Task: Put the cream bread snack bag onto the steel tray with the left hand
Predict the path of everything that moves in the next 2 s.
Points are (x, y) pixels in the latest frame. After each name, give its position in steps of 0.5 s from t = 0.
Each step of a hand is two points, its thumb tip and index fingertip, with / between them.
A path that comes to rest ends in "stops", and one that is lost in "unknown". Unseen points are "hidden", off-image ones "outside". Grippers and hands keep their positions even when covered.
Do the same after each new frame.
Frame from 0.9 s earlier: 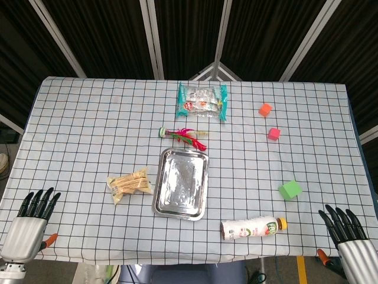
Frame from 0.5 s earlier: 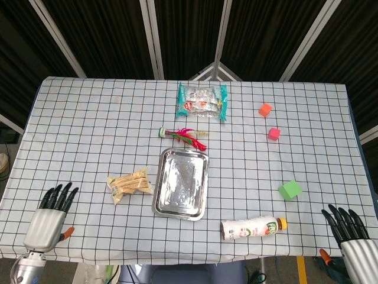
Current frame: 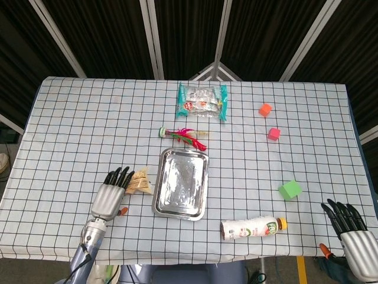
cream bread snack bag: (129, 185) (131, 184) (141, 184) (173, 181) (181, 180)
left hand: (127, 208)/(133, 172) (130, 199)/(136, 167) (146, 194)/(153, 164) (179, 188)/(188, 160) (181, 198)/(197, 165)
right hand: (321, 244)/(322, 204) (320, 240)/(320, 200) (322, 237)/(323, 197) (331, 231)/(337, 191) (332, 232)/(338, 191)

